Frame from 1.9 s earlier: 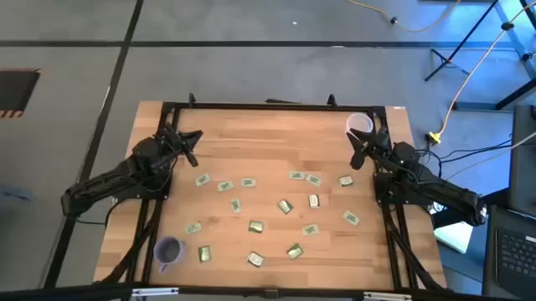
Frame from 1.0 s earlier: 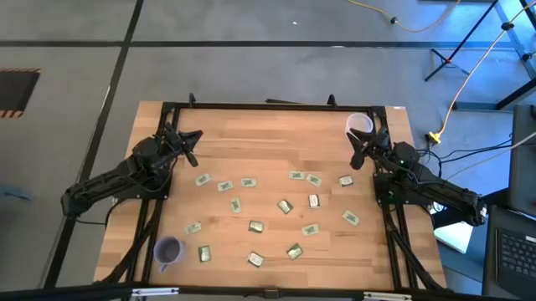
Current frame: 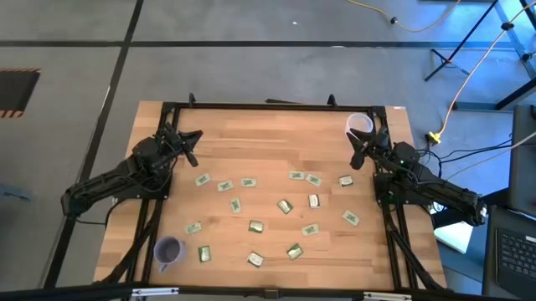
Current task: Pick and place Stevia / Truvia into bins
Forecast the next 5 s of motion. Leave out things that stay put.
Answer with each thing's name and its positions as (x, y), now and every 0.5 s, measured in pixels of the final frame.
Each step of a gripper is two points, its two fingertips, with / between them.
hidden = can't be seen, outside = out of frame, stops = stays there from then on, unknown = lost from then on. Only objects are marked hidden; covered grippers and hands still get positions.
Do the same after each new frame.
robot's right gripper: (347, 133)/(350, 129) (347, 133)/(350, 129) (347, 133)/(350, 129) (347, 133)/(350, 129) (347, 133)/(351, 129) (344, 139)/(346, 134) (338, 139)/(341, 135) (327, 164)/(329, 159) (318, 179)/(319, 174) (318, 182)/(319, 178) (319, 182)/(319, 182)

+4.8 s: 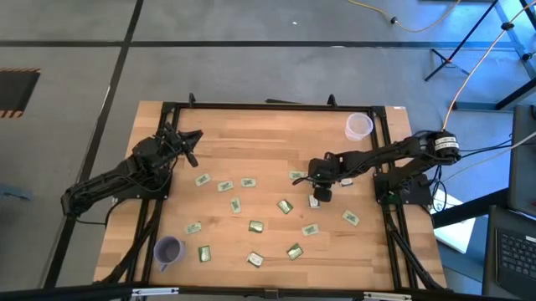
robot's right gripper: (319, 183)/(319, 181) (319, 178)/(319, 178) (347, 132)/(347, 132) (361, 122)/(361, 122) (360, 127)/(360, 127) (358, 128)/(361, 127) (346, 133)/(351, 130) (343, 171)/(346, 167) (339, 183)/(342, 179) stops

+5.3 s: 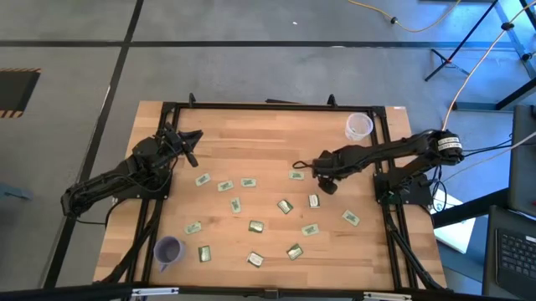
robot's right gripper: (335, 169)/(335, 169) (332, 139)/(333, 138) (352, 126)/(352, 126) (358, 125)/(358, 125) (357, 128)/(358, 128) (357, 127)/(357, 127) (353, 124)/(357, 121) (333, 146)/(336, 142) (334, 189)/(337, 185) (345, 214)/(349, 210) (344, 218)/(348, 215)

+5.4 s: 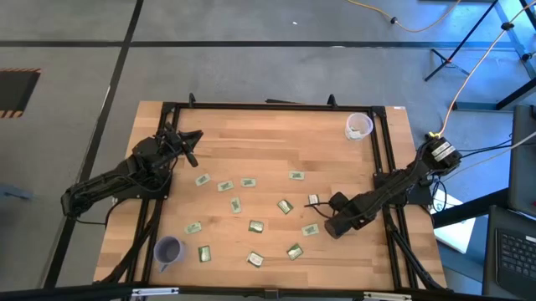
robot's right gripper: (345, 220)/(346, 218) (345, 217)/(345, 217) (331, 191)/(331, 191) (339, 143)/(339, 143) (350, 119)/(350, 119) (355, 123)/(355, 123) (352, 125)/(354, 124) (345, 118)/(350, 115) (309, 152)/(310, 147) (300, 176)/(301, 170) (302, 180)/(302, 176)

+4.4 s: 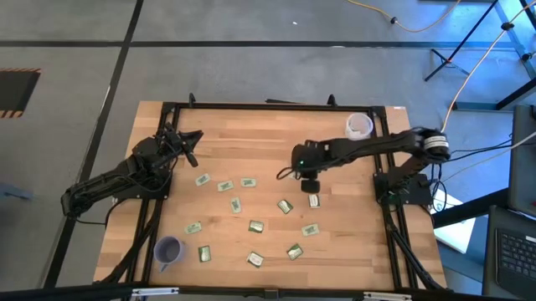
green sweetener packet: (296, 175) hidden hidden hidden hidden hidden hidden hidden hidden (357, 130) (357, 130)
robot's right gripper: (301, 173)/(301, 168) (302, 180)/(302, 175) (302, 178)/(302, 178) (309, 163)/(309, 163) (346, 125)/(346, 125) (358, 123)/(358, 123) (358, 128)/(358, 128) (361, 128)/(364, 126) (337, 139)/(340, 135) (316, 185)/(317, 179) (310, 198)/(310, 194)

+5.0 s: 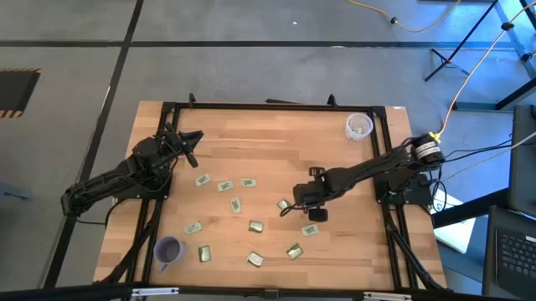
robot's right gripper: (310, 198)/(310, 194) (315, 198)/(314, 194) (313, 201)/(313, 193) (310, 201)/(310, 195) (312, 200)/(311, 195) (314, 200)/(313, 196) (312, 194)/(312, 193) (336, 137)/(336, 137) (357, 121)/(357, 121) stops

